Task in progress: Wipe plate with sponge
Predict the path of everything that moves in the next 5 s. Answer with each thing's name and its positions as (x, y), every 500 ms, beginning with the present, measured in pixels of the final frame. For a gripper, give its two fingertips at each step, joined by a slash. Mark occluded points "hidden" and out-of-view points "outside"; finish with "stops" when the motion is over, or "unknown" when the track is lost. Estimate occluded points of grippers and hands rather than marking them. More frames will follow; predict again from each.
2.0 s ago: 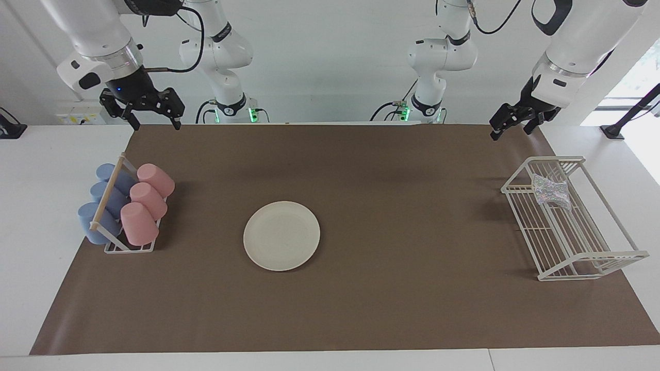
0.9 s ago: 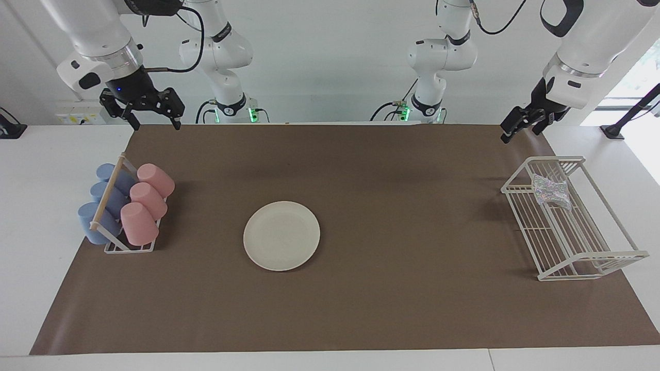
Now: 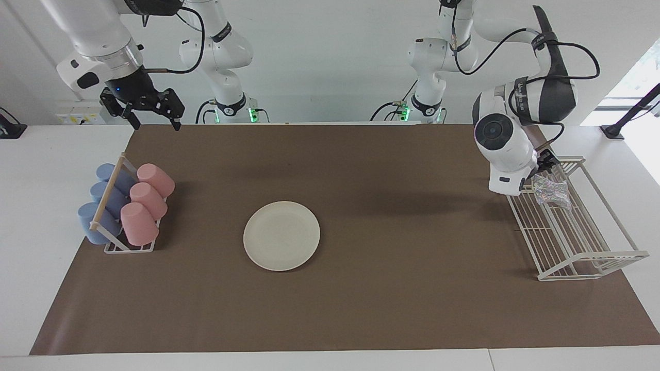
silver mesh sponge: (551, 192) (551, 192) (554, 194) (549, 182) (522, 165) (478, 148) (429, 142) (389, 133) (367, 127) (362, 127) (362, 127)
robot's left gripper: (522, 193)/(553, 176) (529, 200)/(557, 185) (545, 194)/(547, 193) (556, 186)/(558, 185) (515, 161)/(516, 160) (487, 142)/(487, 142) (442, 137)/(442, 137) (399, 124)/(399, 124) (375, 121)/(375, 122) stops
robot's right gripper: (139, 127)/(177, 128) (144, 126)/(181, 129) (145, 125)/(180, 131) (152, 124)/(186, 131) (156, 122)/(188, 132) (174, 116)/(199, 131) (204, 110)/(220, 130) (255, 103)/(266, 125) (313, 97)/(322, 118) (347, 103)/(356, 123) (355, 109)/(364, 130)

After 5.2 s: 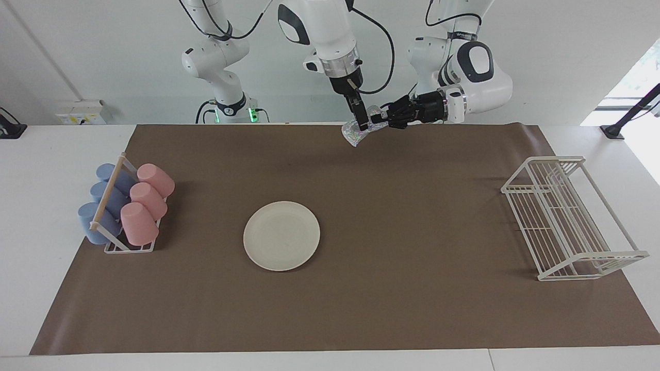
silver mesh sponge: (362, 127) (363, 124) (354, 130) (332, 159) (310, 200) (291, 218) (294, 218) (288, 221) (272, 226) (278, 224) (292, 206)
robot's left gripper: (373, 120)/(373, 121) (371, 120)/(371, 120) (371, 117)/(371, 121) (386, 115)/(390, 130) (409, 129)/(421, 139) (438, 138)/(453, 143) (455, 143)/(473, 146) stops
robot's right gripper: (355, 111)/(364, 130) (359, 121)/(362, 127) (359, 124)/(360, 126) (313, 167)/(315, 169) (300, 211)/(301, 212) (280, 224)/(281, 226) (277, 226)/(278, 227) (293, 220)/(295, 221) (261, 231)/(263, 233) (285, 224)/(286, 225) (294, 221)/(296, 222)

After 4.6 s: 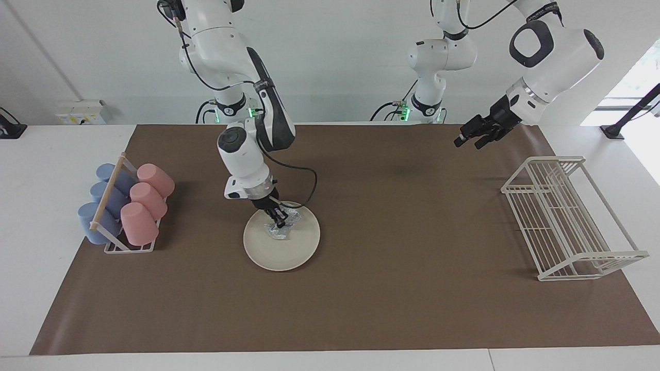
silver mesh sponge: (284, 223) (295, 200) (307, 171) (326, 128) (348, 121) (348, 122) (348, 122) (348, 122) (348, 119) (348, 116) (367, 126)
robot's left gripper: (457, 145)/(476, 147) (457, 145)/(476, 147) (453, 144)/(469, 146) (439, 130)/(444, 138) (408, 117)/(412, 127) (374, 120)/(381, 129) (368, 123)/(374, 128) (365, 122)/(366, 122) (365, 118)/(365, 118) (366, 116)/(366, 116) (381, 125)/(381, 125)
robot's right gripper: (294, 221)/(295, 222) (295, 217)/(296, 219) (299, 164)/(301, 166) (324, 125)/(326, 127) (344, 121)/(345, 123) (344, 121)/(345, 123) (344, 121)/(345, 123) (344, 121)/(345, 123) (345, 120)/(346, 122) (328, 111)/(342, 126) (266, 115)/(293, 131)

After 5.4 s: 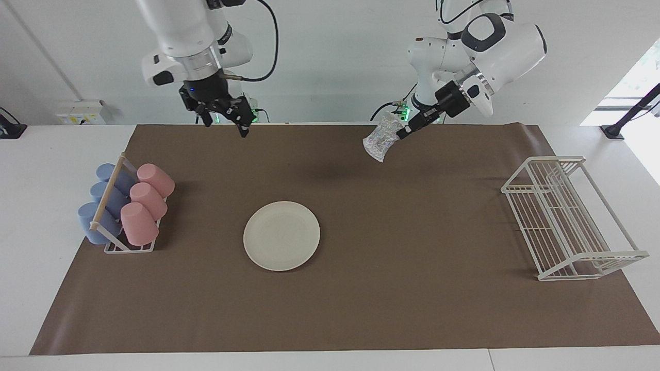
silver mesh sponge: (385, 137) (424, 142) (468, 144) (503, 153) (525, 168) (547, 183) (556, 191) stops
robot's left gripper: (400, 136)/(401, 136) (429, 142)/(429, 141) (476, 143)/(477, 142) (509, 149)/(510, 148) (543, 161)/(544, 160) (556, 189)/(557, 188) (552, 194)/(553, 193) (546, 198)/(553, 194) (534, 206)/(563, 187) (533, 200)/(563, 178) (528, 166)/(558, 148)
robot's right gripper: (209, 125)/(243, 135) (160, 124)/(198, 125) (155, 119)/(193, 118) (146, 127)/(184, 125) (135, 127)/(172, 129) stops

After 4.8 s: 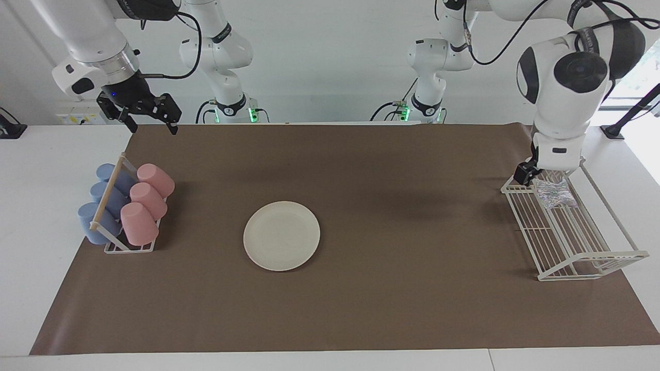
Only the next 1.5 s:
robot's left gripper: (528, 183)/(557, 162) (514, 142)/(543, 129) (487, 131)/(515, 125) (492, 137)/(522, 131)

